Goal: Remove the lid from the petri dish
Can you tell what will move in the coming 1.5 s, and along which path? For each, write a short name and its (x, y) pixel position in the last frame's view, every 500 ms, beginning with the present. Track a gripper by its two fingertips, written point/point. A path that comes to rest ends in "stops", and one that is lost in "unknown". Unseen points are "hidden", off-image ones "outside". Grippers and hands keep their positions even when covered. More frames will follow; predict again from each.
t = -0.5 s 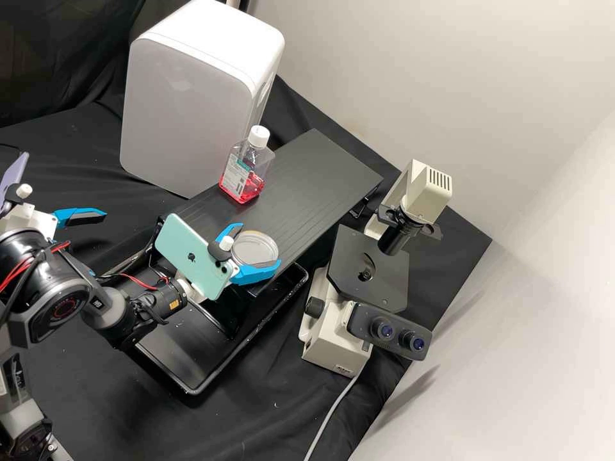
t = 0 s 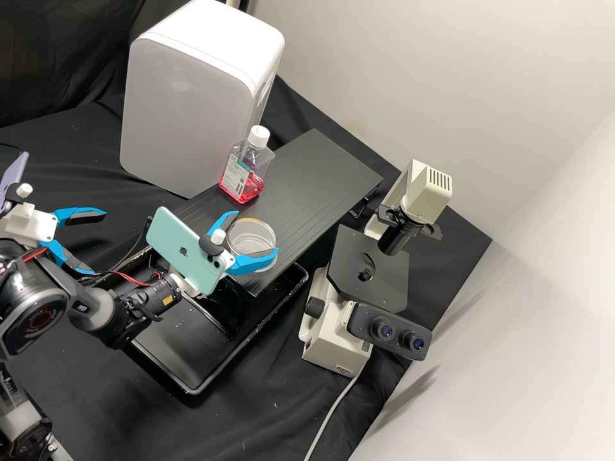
clear round petri dish lid: (251, 239) (244, 231) (234, 224) (223, 217)
robot's right gripper: (273, 253)/(238, 218) (254, 233)/(215, 202) (244, 225)/(204, 196) (246, 233)/(207, 204)

